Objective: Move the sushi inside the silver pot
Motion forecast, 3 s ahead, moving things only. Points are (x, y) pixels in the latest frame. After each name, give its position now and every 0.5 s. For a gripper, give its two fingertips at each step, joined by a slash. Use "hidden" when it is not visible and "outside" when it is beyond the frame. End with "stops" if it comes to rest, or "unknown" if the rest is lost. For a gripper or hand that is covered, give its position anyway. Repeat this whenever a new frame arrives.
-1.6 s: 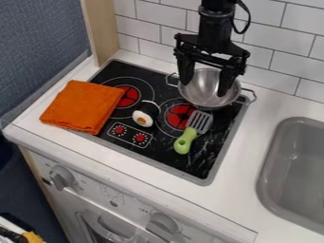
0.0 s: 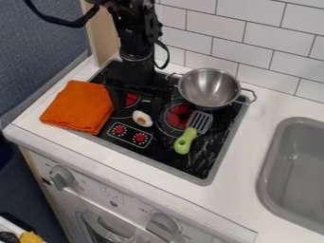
toy sushi roll: (145, 114) (145, 113) (143, 97) (176, 72) (199, 73) (205, 86) (204, 95)
black robot gripper: (119, 112)/(154, 120) (125, 121)/(159, 129) (127, 106)/(155, 112) (162, 81)/(186, 87) (185, 82)/(208, 89) (190, 84)/(217, 93) (191, 73)/(225, 84)

